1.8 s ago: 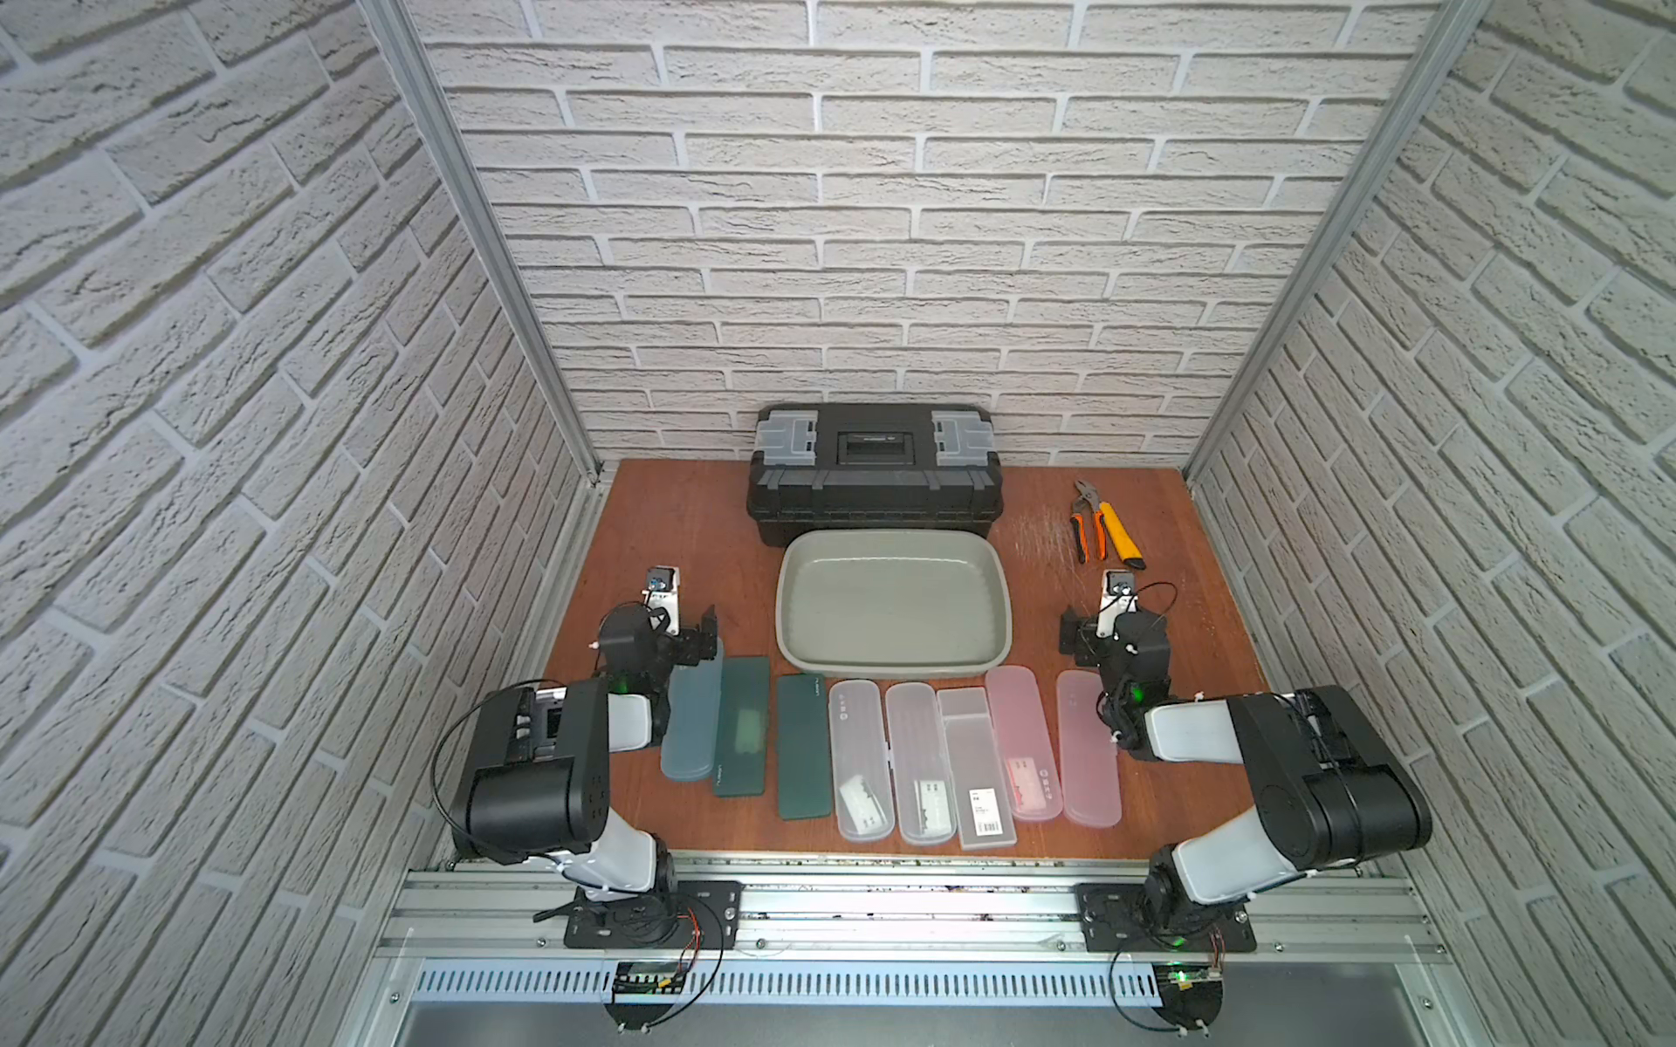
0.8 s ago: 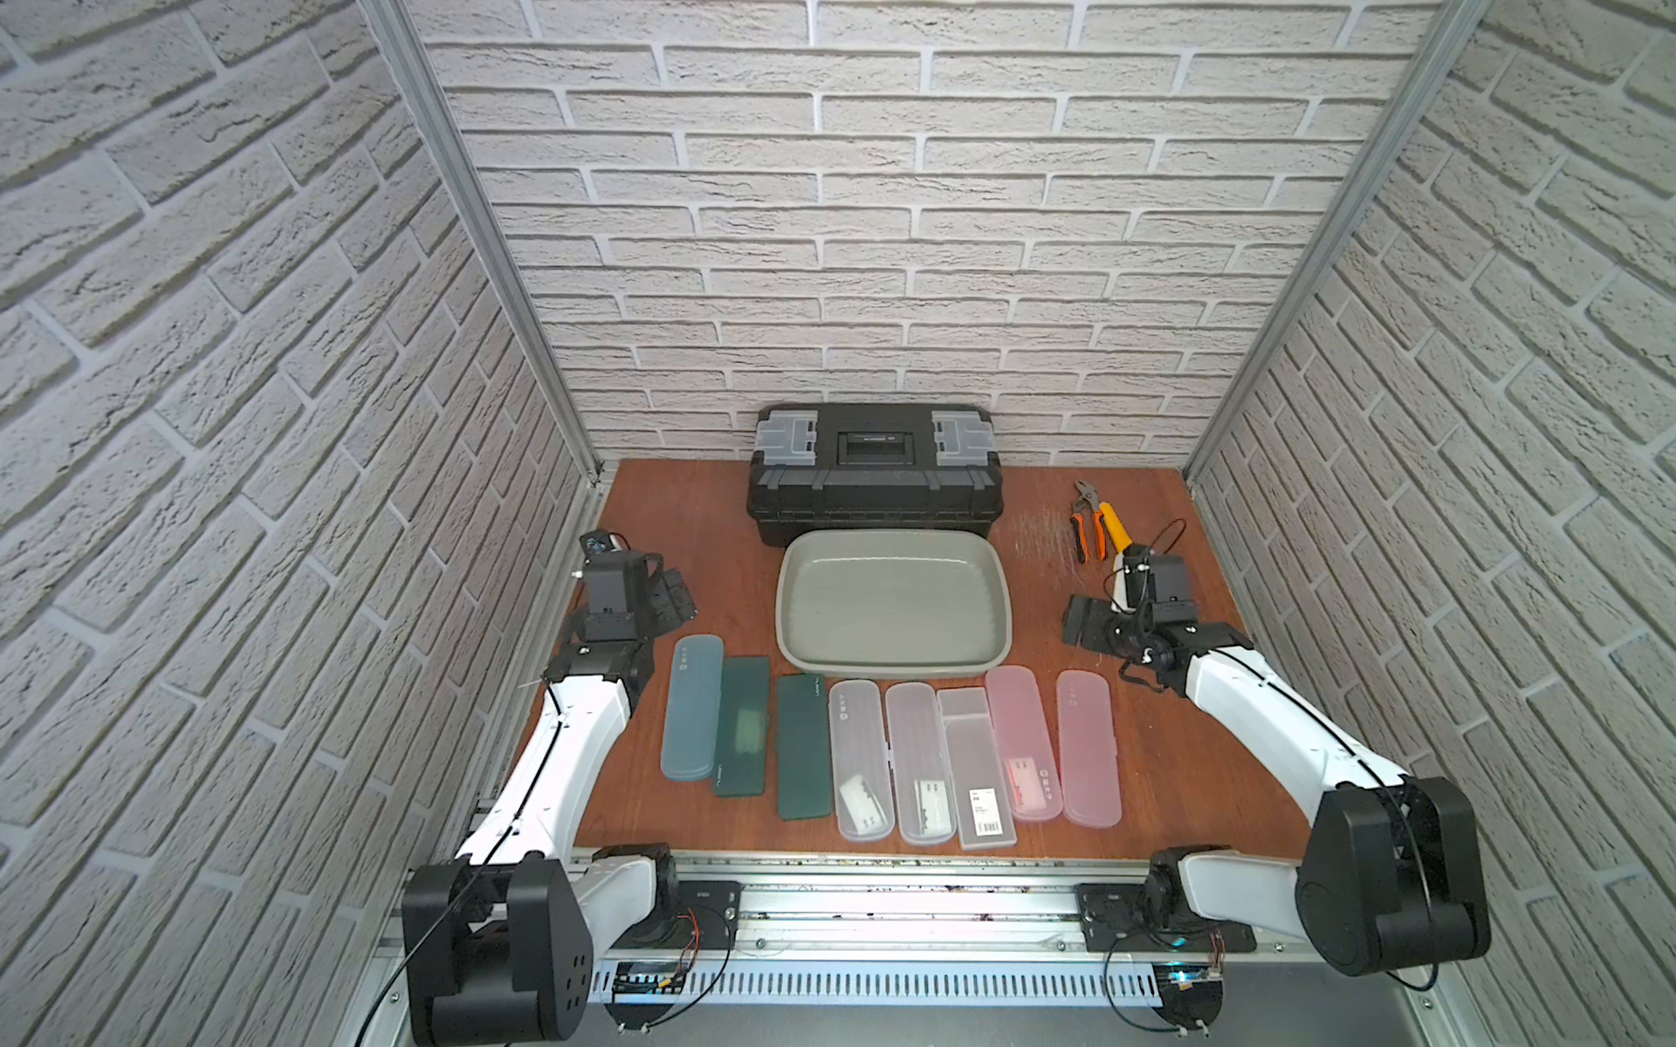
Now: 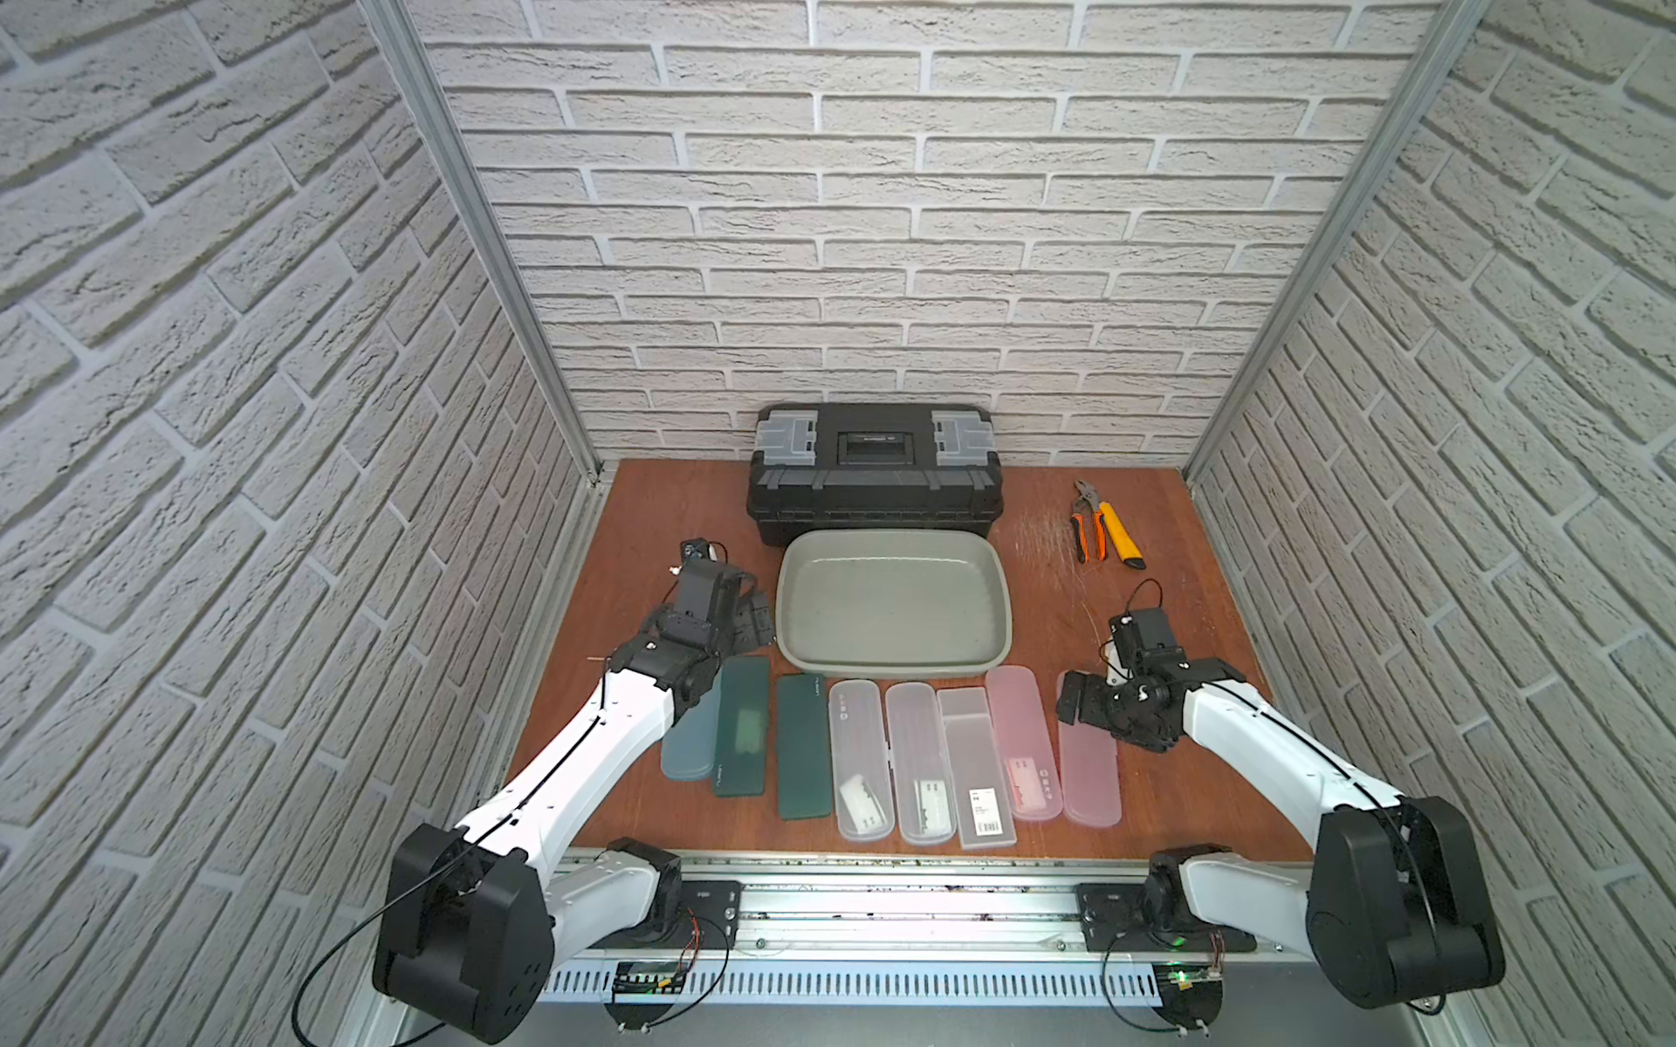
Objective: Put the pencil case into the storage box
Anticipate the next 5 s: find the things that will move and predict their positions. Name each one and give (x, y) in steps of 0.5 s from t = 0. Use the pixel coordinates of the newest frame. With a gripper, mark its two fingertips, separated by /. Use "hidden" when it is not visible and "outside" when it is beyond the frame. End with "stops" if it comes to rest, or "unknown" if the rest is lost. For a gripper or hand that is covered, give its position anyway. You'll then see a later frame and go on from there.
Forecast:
plain pink pencil case: (1087, 749) (1087, 749) (1093, 719) (1083, 649) (1027, 577) (974, 566) (962, 575) (959, 599) (953, 607) stops
robot's left gripper: (694, 622)/(760, 608) (701, 620)/(767, 607) (713, 609)/(780, 598) (784, 516)/(848, 527) (829, 542)/(877, 565) (827, 540)/(874, 567) (825, 541)/(873, 566) (814, 537)/(865, 560) (775, 531)/(834, 546) (746, 540)/(807, 546) (785, 546)/(844, 564)
robot's right gripper: (1056, 710)/(1114, 730) (1051, 724)/(1107, 739) (1058, 712)/(1105, 724) (1065, 619)/(1114, 630) (997, 542)/(1040, 552) (944, 543)/(987, 548) (935, 555)/(978, 559) (937, 562)/(984, 566) (953, 569)/(1001, 572) (924, 619)/(968, 612) (985, 609)/(1041, 604)

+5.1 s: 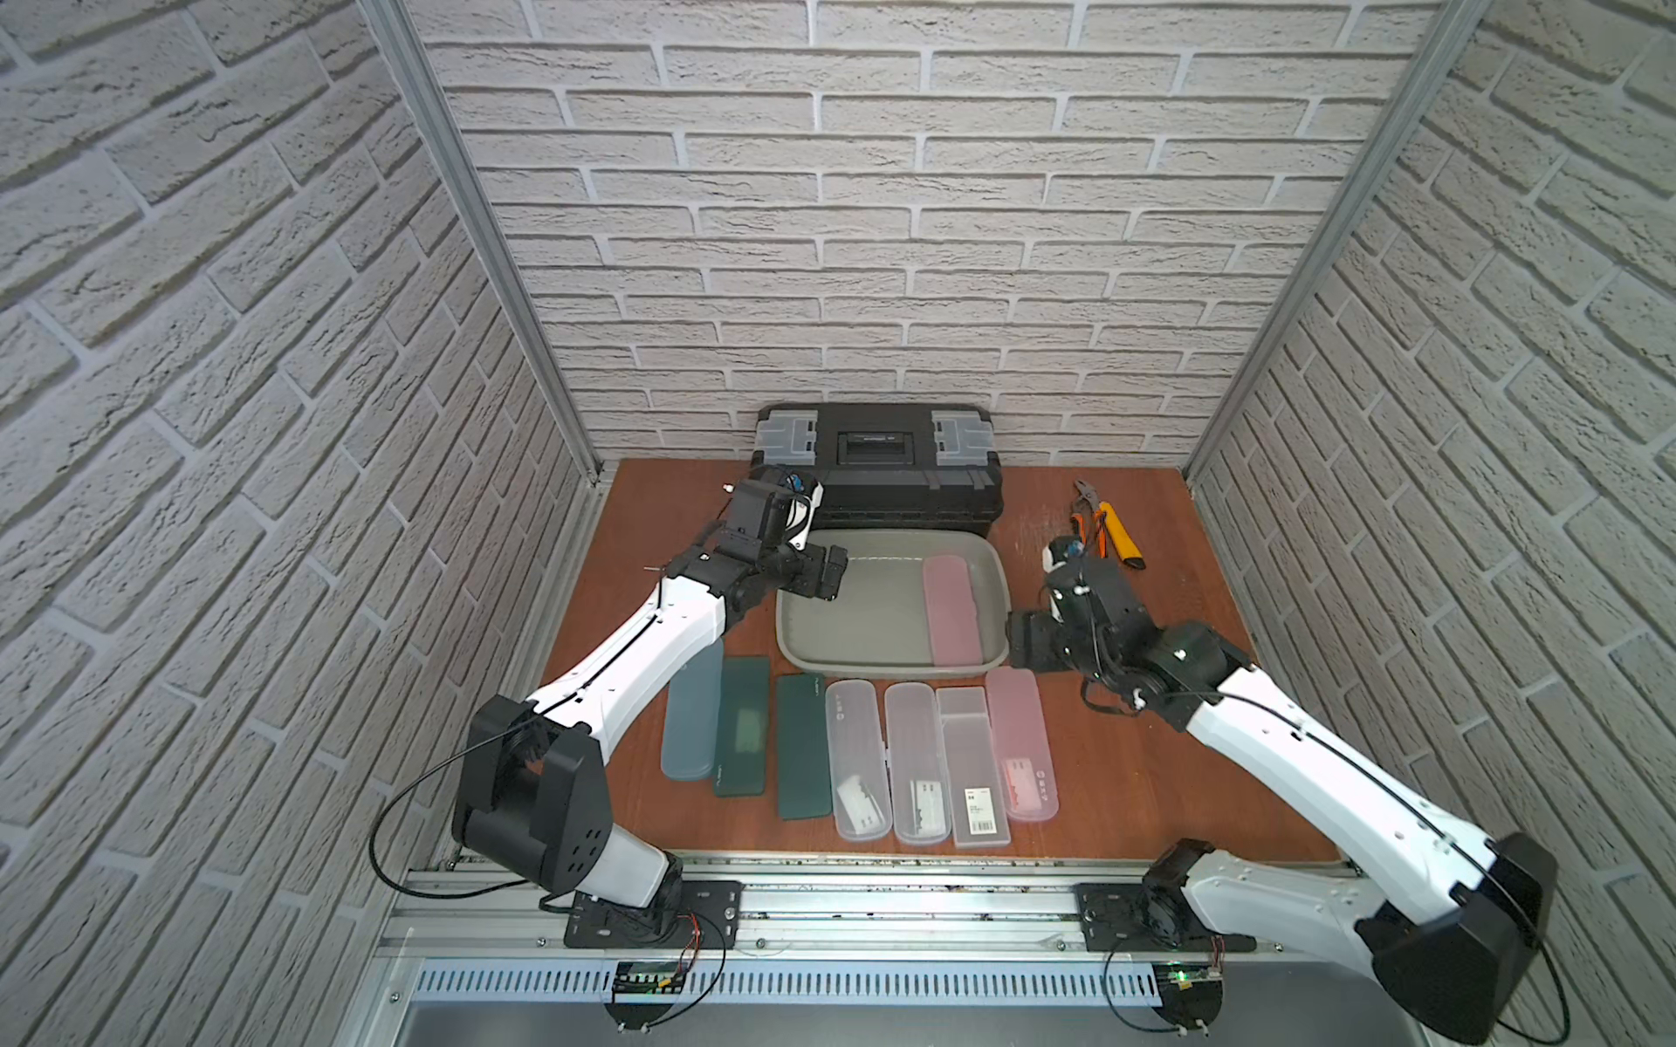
pink pencil case with label: (1021, 743) (1021, 743) (1021, 743) (1029, 739) (1034, 736) (1041, 734) (1058, 722) (1058, 663) (985, 590) (936, 585) (908, 592)
robot's left gripper: (788, 547)/(847, 565) (794, 548)/(852, 566) (792, 549)/(850, 571) (792, 550)/(851, 573) (795, 552)/(853, 575) (798, 553)/(856, 575) (841, 569)/(895, 605) (880, 569)/(921, 606) (857, 559)/(891, 578) (833, 541)/(870, 553) (820, 531)/(862, 544)
robot's right gripper: (1004, 628)/(1062, 623) (1016, 763)/(1068, 761) (1010, 767)/(1059, 766) (1034, 737)/(1083, 745) (1008, 751)/(1061, 754) (1009, 767)/(1068, 771) (1031, 764)/(1079, 772) (1047, 697)/(1098, 706) (956, 615)/(1003, 617) (895, 606)/(937, 608) (887, 617)/(929, 621)

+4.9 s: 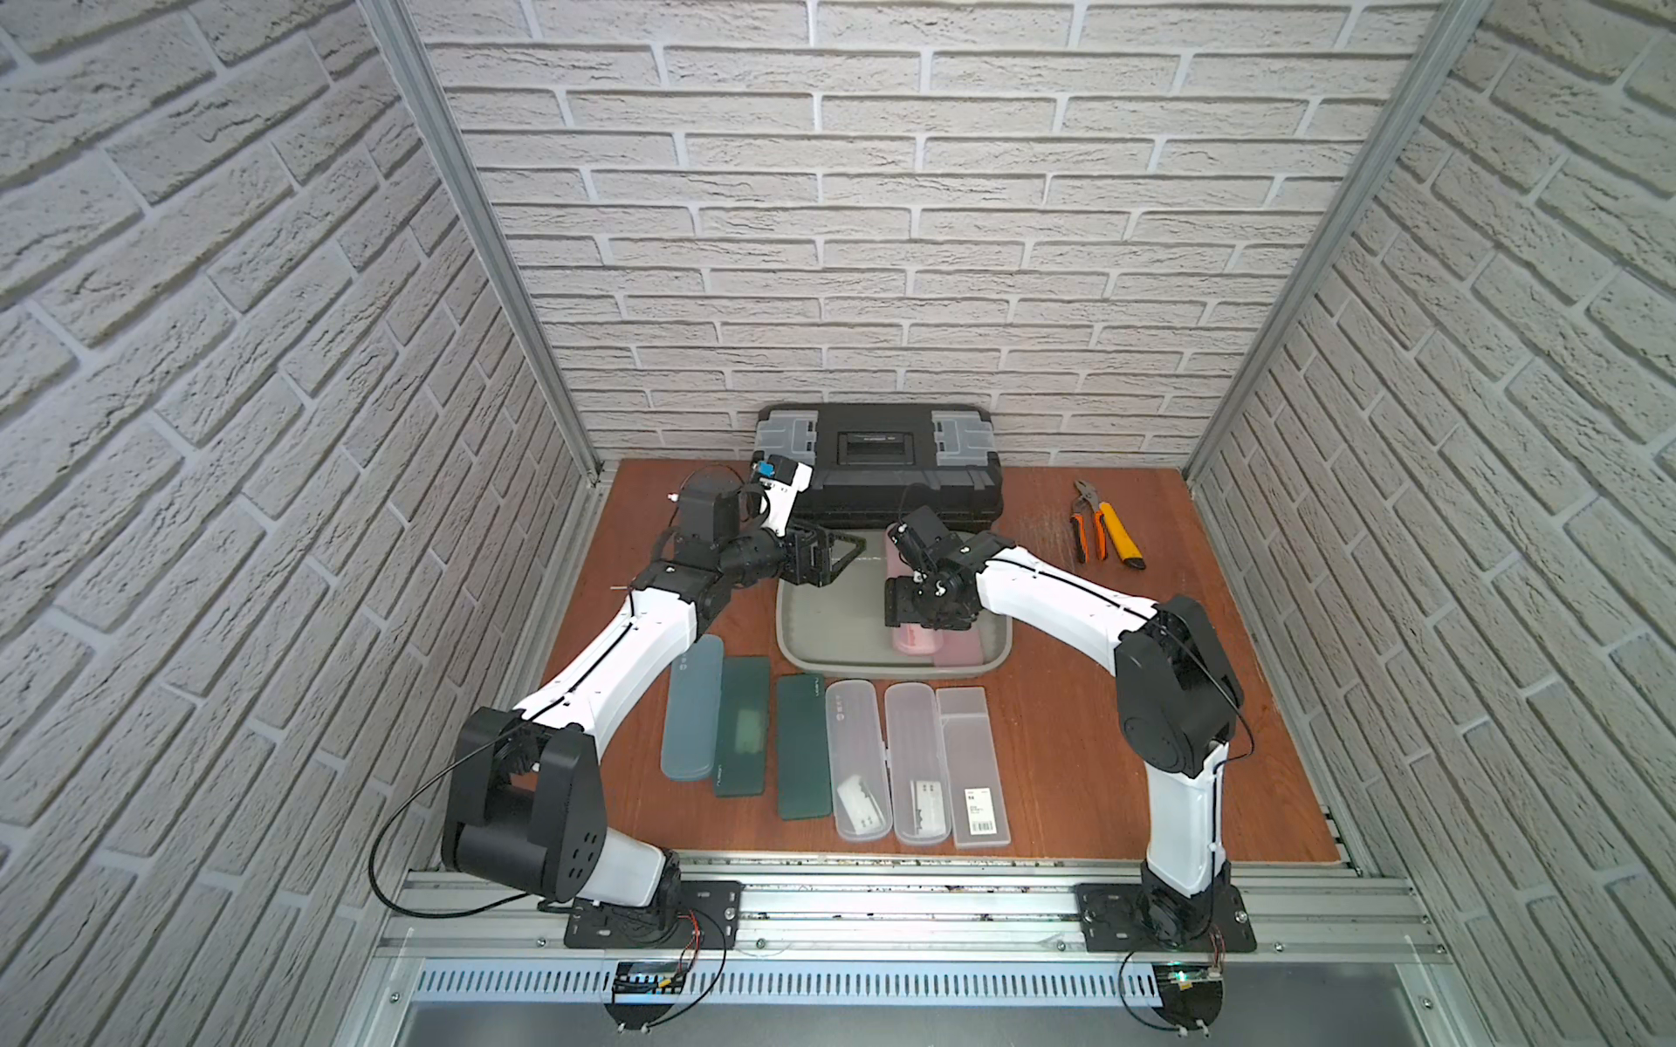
robot's left gripper: (822, 532)/(863, 545) (793, 528)/(843, 542) (751, 519)/(809, 527) (758, 523)/(815, 532) (776, 533)/(832, 548) (765, 534)/(826, 542) (791, 652)/(854, 662) (776, 658)/(841, 660) (794, 651)/(859, 655) (777, 642)/(843, 644) (772, 649)/(838, 651)
robot's right gripper: (889, 615)/(931, 619) (880, 617)/(931, 619) (869, 603)/(919, 597) (874, 616)/(923, 606) (884, 608)/(933, 599) (900, 583)/(957, 580) (965, 726)/(1019, 724) (954, 777)/(1003, 775) (979, 768)/(1031, 764) (970, 786)/(1026, 778) (975, 801)/(1027, 790)

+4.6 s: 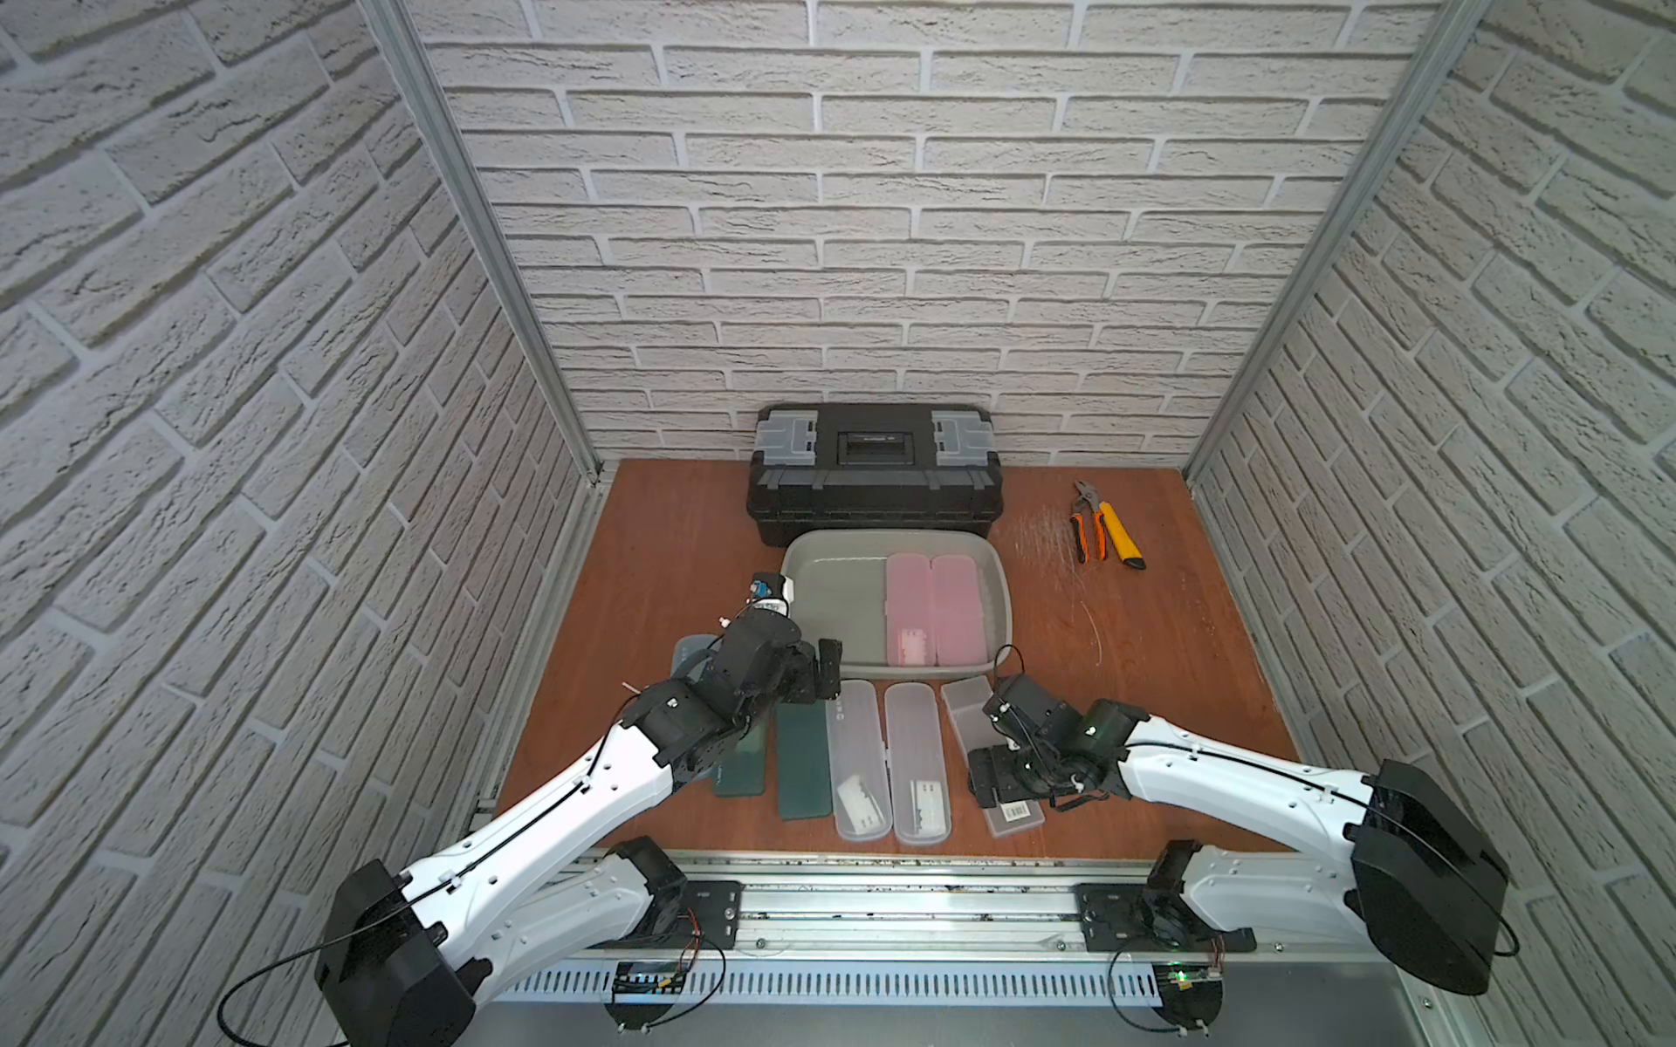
clear rectangular pencil case: (993, 756) (993, 756) (1028, 755) (1041, 713) (971, 626) (901, 591) (875, 594) stops
robot's left gripper: (773, 645)/(839, 647) (773, 650)/(840, 653) (793, 636)/(860, 642) (812, 601)/(874, 606) (782, 543)/(834, 543) (767, 561)/(816, 560) (776, 559)/(824, 561) (776, 553)/(826, 559) (749, 547)/(804, 550) stops
robot's right gripper: (970, 790)/(1026, 782) (977, 801)/(1027, 790) (1005, 809)/(1051, 807) (1025, 770)/(1073, 775) (944, 662)/(990, 664) (875, 624)/(916, 625) (852, 630)/(892, 633) (842, 625)/(888, 628) (837, 605)/(886, 602) (835, 622)/(882, 614) (845, 619)/(893, 610)

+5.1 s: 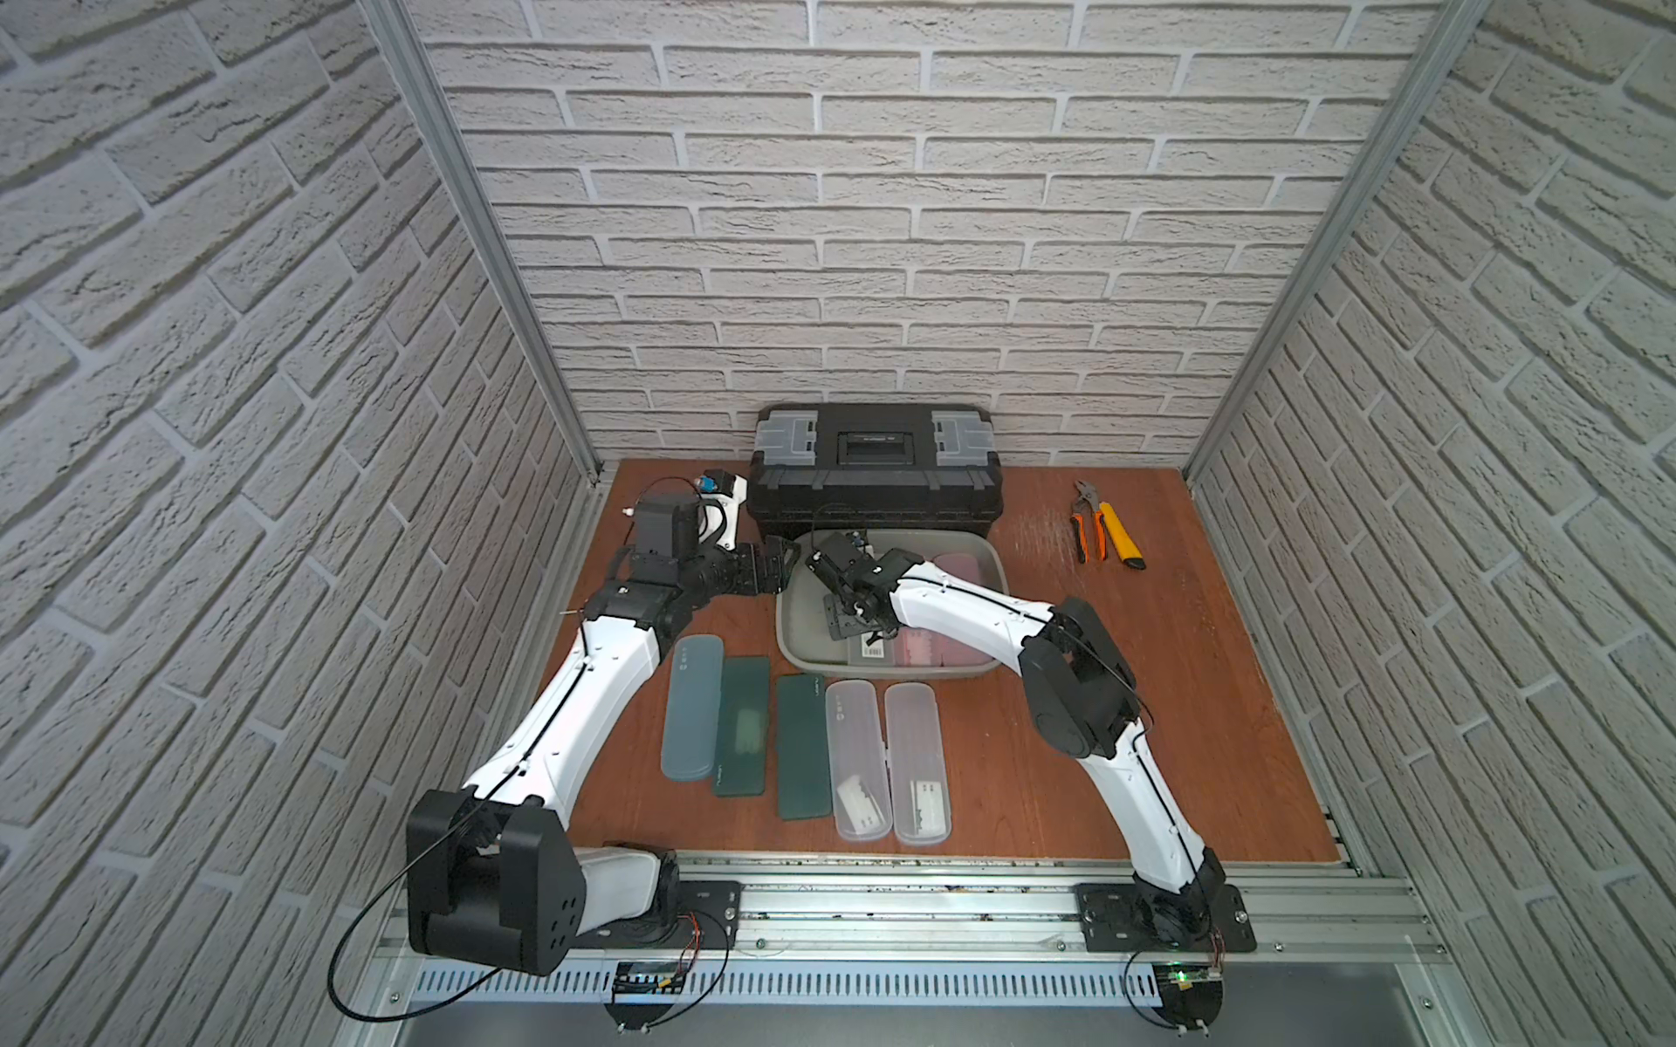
clear rounded pencil case: (917, 764) (917, 764) (917, 764) (917, 764) (926, 761) (934, 759) (937, 759) (938, 759) (948, 772) (961, 749) (905, 649)
robot's left gripper: (743, 547)/(799, 550) (744, 576)/(805, 580) (778, 668)/(843, 672) (739, 661)/(807, 649) (728, 672)/(797, 657) (735, 673)/(803, 661) (733, 672)/(802, 659) (732, 672)/(800, 660) (731, 669)/(800, 657) (725, 614)/(798, 614) (723, 566)/(786, 563)
robot's right gripper: (846, 618)/(893, 609) (879, 605)/(932, 600) (930, 765)/(980, 759) (894, 779)/(944, 768) (903, 782)/(954, 768) (933, 762)/(987, 750) (912, 802)/(967, 785) (921, 807)/(970, 790) (937, 823)/(983, 804) (949, 804)/(998, 783) (882, 689)/(931, 683)

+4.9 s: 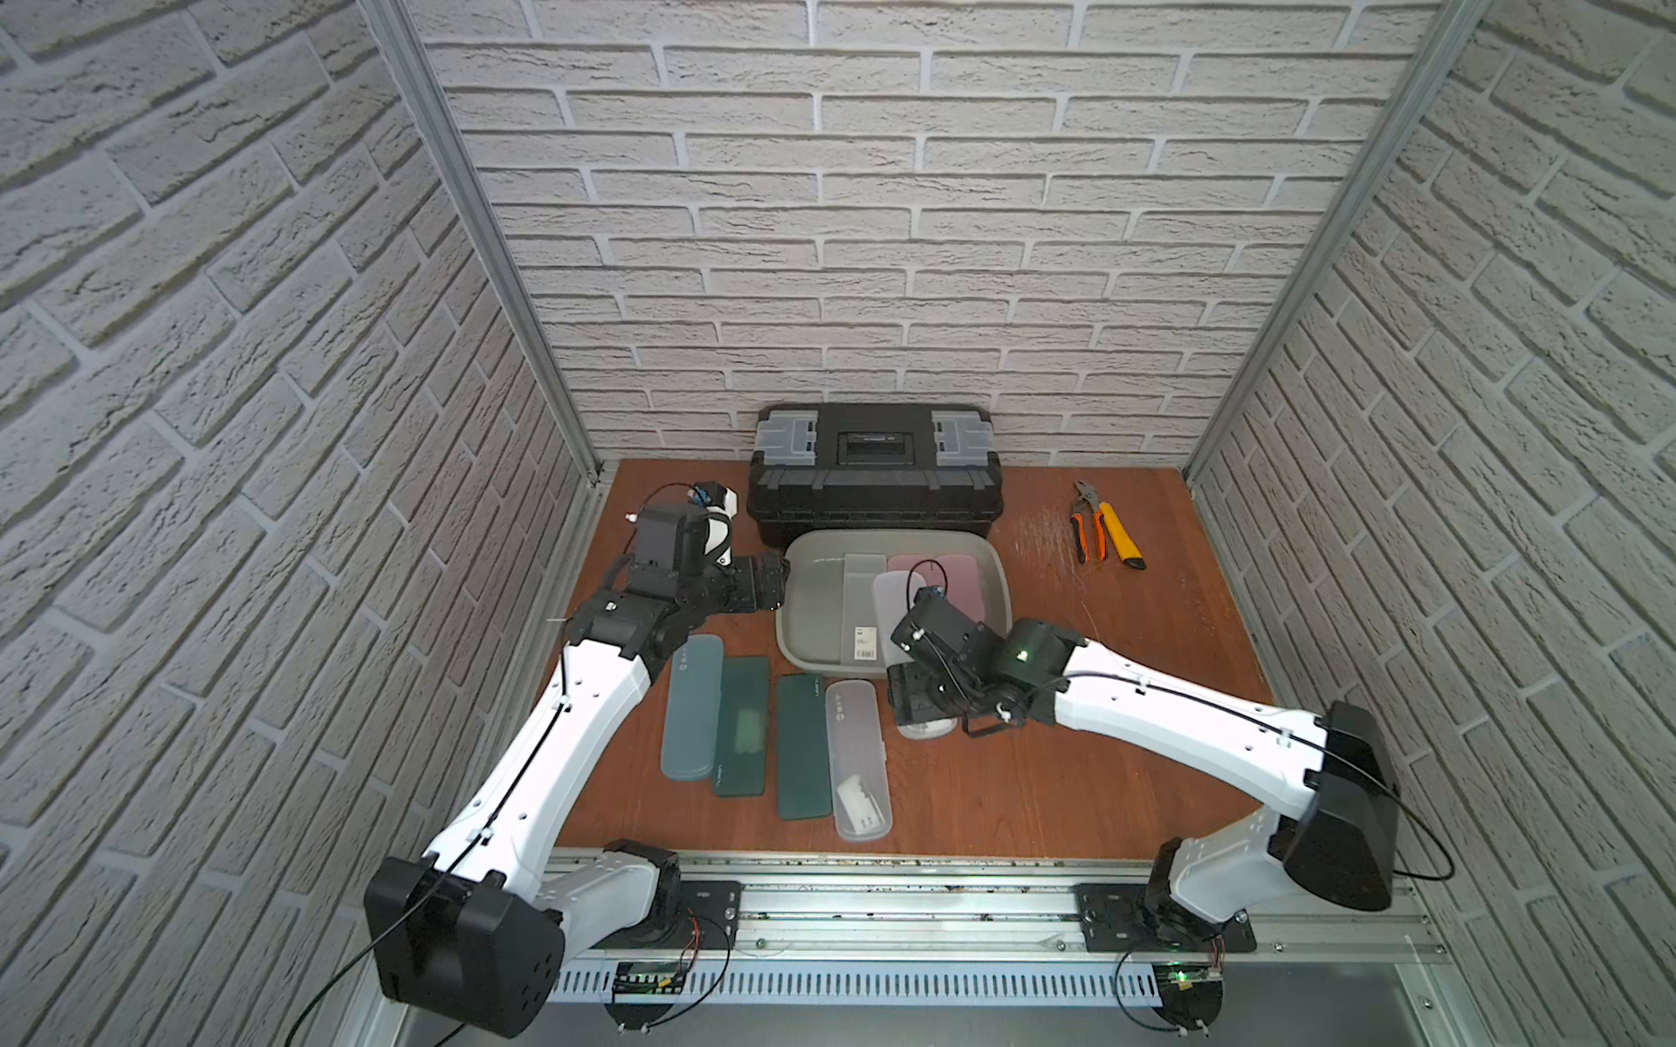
clear rounded pencil case: (914, 654) (846, 610) (832, 603) (830, 604) (830, 605) stops
robot's left gripper: (721, 568)/(786, 566) (719, 558)/(775, 553) (722, 551)/(777, 548) (723, 551)/(778, 548) (723, 551)/(778, 548) (723, 551)/(778, 548) (723, 551)/(778, 548) (725, 552)/(780, 549) (715, 552)/(770, 547) (696, 551)/(752, 542) (689, 550)/(748, 543)
robot's right gripper: (891, 698)/(941, 691) (828, 644)/(874, 640) (807, 628)/(851, 630) (797, 627)/(841, 632) (807, 620)/(853, 625) (813, 613)/(858, 617) (824, 632)/(844, 634) (805, 629)/(825, 629) (818, 609)/(839, 609) (787, 633)/(805, 630) (781, 626)/(806, 622)

